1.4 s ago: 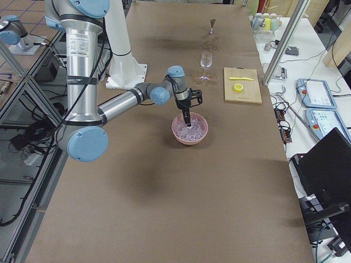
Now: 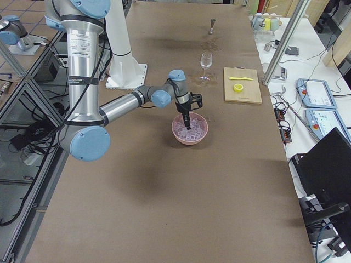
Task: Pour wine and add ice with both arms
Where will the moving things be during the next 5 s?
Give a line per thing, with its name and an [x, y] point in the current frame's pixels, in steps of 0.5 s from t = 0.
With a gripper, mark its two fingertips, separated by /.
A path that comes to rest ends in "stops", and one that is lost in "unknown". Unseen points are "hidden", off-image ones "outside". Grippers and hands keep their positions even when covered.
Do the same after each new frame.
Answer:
clear ice cube: [189, 129] [192, 120] [195, 110] [197, 101] [200, 85] [203, 70] [206, 54] [207, 55] [208, 55] [208, 55] [207, 62]
robot's right gripper: [189, 124]/[189, 130] [189, 124]/[190, 128] [192, 122]/[192, 125] [197, 97]/[198, 100] [202, 66]/[203, 70] [202, 58]/[203, 61] [205, 52]/[206, 55] [205, 51]/[205, 54] [206, 52]/[206, 55] [207, 48]/[209, 55] [215, 53]/[219, 63]

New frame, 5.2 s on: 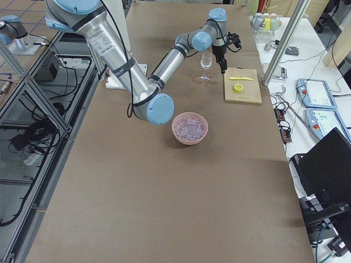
robot's right gripper: [218, 64]/[223, 74] [218, 102]/[227, 112] [206, 141]/[216, 154] [179, 175]/[185, 193] [180, 164]/[185, 182] [178, 164]/[181, 182] [178, 165]/[181, 183] [179, 163]/[182, 181] [179, 160]/[183, 177] stops

